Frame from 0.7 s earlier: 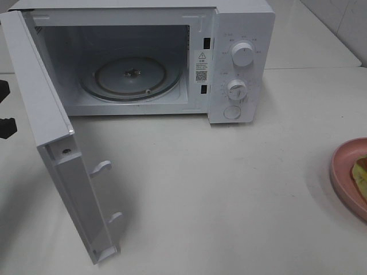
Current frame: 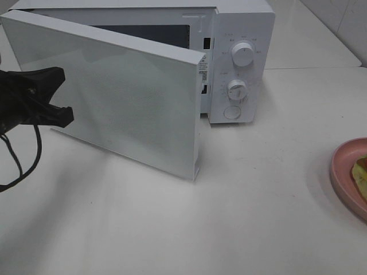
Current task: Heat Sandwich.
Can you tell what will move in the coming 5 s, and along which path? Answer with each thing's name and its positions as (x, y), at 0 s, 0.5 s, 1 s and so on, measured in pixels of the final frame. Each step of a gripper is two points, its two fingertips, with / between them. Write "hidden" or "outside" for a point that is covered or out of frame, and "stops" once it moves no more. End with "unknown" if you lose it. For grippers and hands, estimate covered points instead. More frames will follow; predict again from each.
white microwave door: (109, 96) (118, 77) (119, 75) (119, 74) (119, 71) stops
black robot gripper: (63, 74)/(72, 115) (97, 74)/(113, 112) (124, 67)/(146, 98) (143, 55)/(166, 81) (169, 55)/(191, 82) (189, 53)/(210, 80) (174, 55)/(196, 78) (162, 67)/(182, 87) (160, 110)/(167, 127) (101, 156)/(104, 172) outside

